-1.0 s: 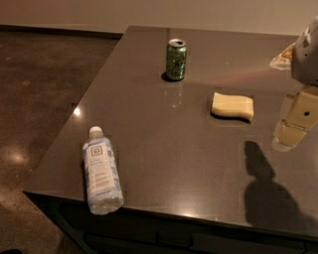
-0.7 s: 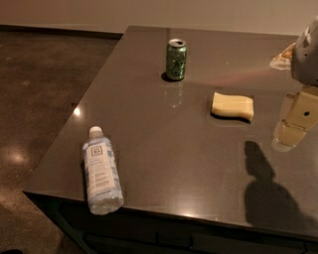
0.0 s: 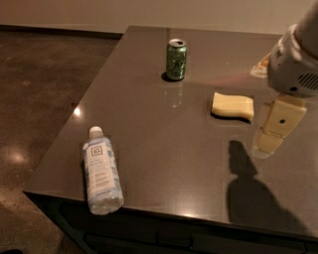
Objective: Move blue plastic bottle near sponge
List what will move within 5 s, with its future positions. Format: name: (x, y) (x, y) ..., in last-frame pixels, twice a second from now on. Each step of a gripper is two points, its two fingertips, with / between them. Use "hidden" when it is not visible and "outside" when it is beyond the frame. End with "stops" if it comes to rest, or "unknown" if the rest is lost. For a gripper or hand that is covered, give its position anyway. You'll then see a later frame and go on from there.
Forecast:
clear plastic bottle with blue label: (101, 173) (101, 173) (101, 173) (101, 173) (101, 173) (101, 173) (101, 173) (100, 173) (97, 173) (105, 150) (126, 121)
robot gripper: (253, 73)/(260, 155) (217, 89)/(230, 173) (173, 99)/(199, 183) (128, 109)/(176, 185) (90, 121)/(157, 184) (76, 131)/(148, 179) (63, 141)/(138, 174) (60, 151)/(128, 170) (80, 159)/(114, 168) (95, 136)/(122, 150) (122, 107)/(142, 125)

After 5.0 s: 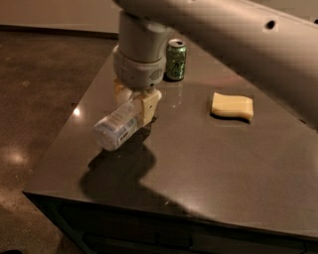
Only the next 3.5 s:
clear plastic bottle with blue label: (126, 121) (162, 98) (198, 91) (228, 101) (245, 113) (245, 123) (244, 125) (242, 123)
robot gripper: (122, 107)/(142, 125) (161, 86)/(176, 107) (198, 79)/(209, 100) (226, 90)/(238, 113) (242, 101)/(254, 124) (242, 109)/(253, 133) (239, 104)/(256, 141) (235, 92)/(262, 147)

